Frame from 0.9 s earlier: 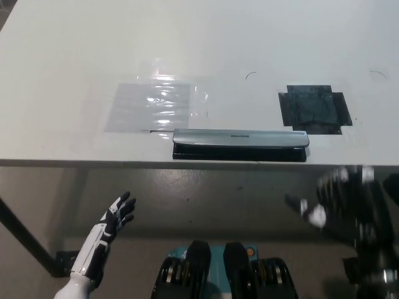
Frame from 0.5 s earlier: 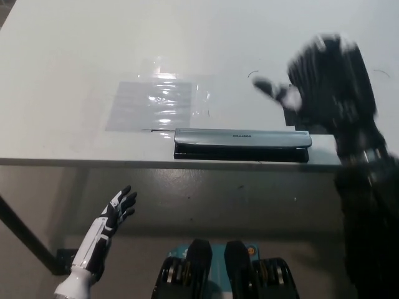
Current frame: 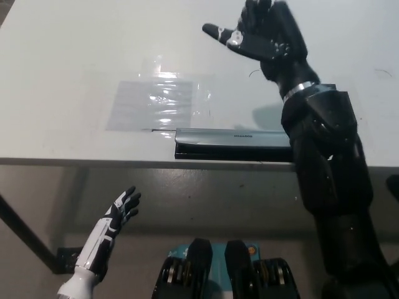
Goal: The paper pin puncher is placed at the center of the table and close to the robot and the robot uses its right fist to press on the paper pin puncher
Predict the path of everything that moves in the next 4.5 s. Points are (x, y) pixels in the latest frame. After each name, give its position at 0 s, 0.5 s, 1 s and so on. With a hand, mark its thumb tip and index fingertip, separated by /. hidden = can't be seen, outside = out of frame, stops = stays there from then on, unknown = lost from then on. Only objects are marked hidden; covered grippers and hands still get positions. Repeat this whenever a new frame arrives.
left robot hand: (125, 195)/(134, 187) (130, 195)/(139, 187) (133, 203)/(143, 195) (134, 213)/(143, 205) (132, 225)/(142, 217) (132, 232)/(142, 224) (132, 228)/(142, 220) (133, 226)/(143, 218) (132, 211)/(141, 204) (130, 197)/(139, 190)
right robot hand: (204, 27)/(240, 22) (211, 57)/(244, 58) (209, 96)/(232, 95) (205, 113)/(230, 113) (199, 114)/(228, 116) (196, 116)/(226, 116) (207, 106)/(236, 110) (244, 93)/(273, 99) (290, 177)/(316, 158) (317, 264)/(339, 222)

